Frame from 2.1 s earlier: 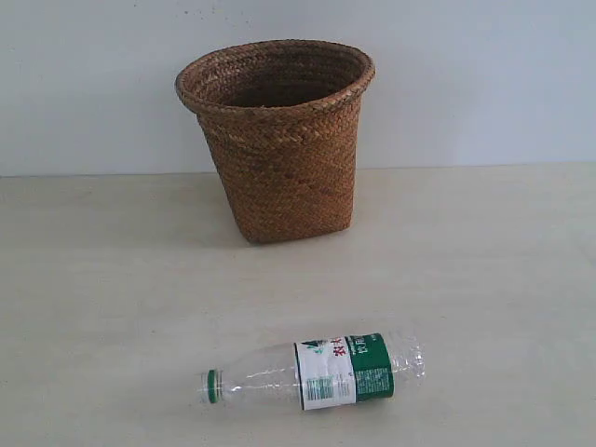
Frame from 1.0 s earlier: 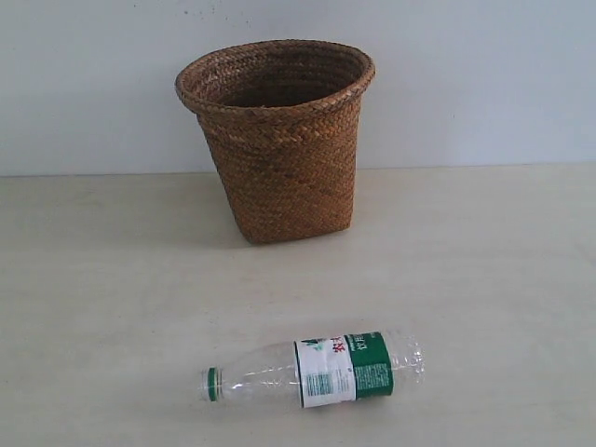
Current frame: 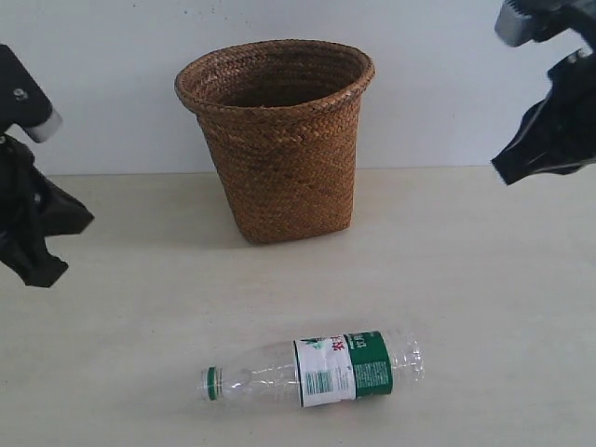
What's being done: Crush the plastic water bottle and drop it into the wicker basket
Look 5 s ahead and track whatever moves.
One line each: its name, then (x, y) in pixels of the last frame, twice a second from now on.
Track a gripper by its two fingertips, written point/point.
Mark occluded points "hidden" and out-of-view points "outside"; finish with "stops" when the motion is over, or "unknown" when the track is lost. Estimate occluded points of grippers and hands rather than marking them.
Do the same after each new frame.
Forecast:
clear plastic water bottle: (322, 372) (322, 372) (322, 372) (322, 372) (322, 372) (324, 372) (322, 374) (324, 382) (330, 386) (330, 385) (324, 390)
robot's left gripper: (79, 213)/(82, 216) (163, 299)/(164, 304) (199, 310)/(194, 383) (220, 356)/(212, 430) (221, 359)/(219, 418) (222, 368)/(221, 400) (221, 369)/(220, 401) (223, 373)/(223, 405) (230, 379)/(231, 410) (222, 387)/(222, 419) (220, 390)/(220, 422)
robot's right gripper: (506, 170)/(506, 169) (423, 235)/(423, 235) (382, 281)/(382, 281) (372, 304)/(372, 304) (371, 321)/(372, 321) (352, 315)/(352, 315) (325, 369)/(325, 369) (338, 399)/(338, 399) (357, 407)/(357, 407) (330, 318)/(330, 318) (293, 365)/(293, 365)

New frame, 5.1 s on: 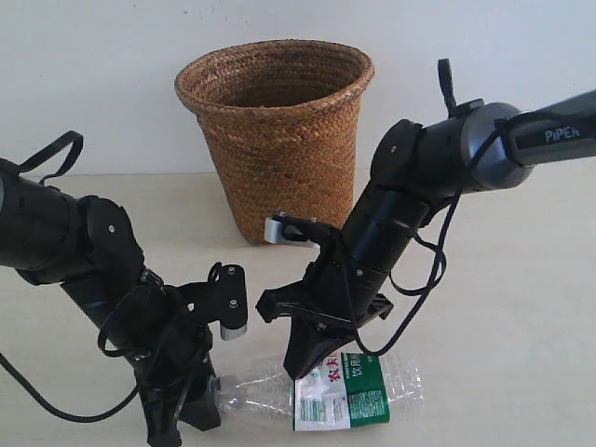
clear plastic water bottle: (322, 391) (323, 393) (323, 396) (323, 396) (325, 388) (332, 325) (324, 91) (284, 121) hidden hidden hidden
robot's left gripper: (217, 393)/(217, 425) (215, 396)/(215, 428) (214, 396)/(213, 428) (216, 395)/(216, 427) (217, 394)/(217, 425) (221, 324)/(223, 356) (217, 129)/(230, 153) (205, 12)/(254, 55) (171, 102)/(173, 105) (39, 168)/(42, 169) outside
robot's right gripper: (290, 371)/(291, 371) (289, 395)/(289, 395) (287, 399)/(288, 399) (293, 369)/(294, 369) (359, 232)/(359, 232) (486, 201)/(486, 201) (537, 182)/(538, 182) (517, 185)/(517, 185) (563, 191)/(564, 191) outside outside

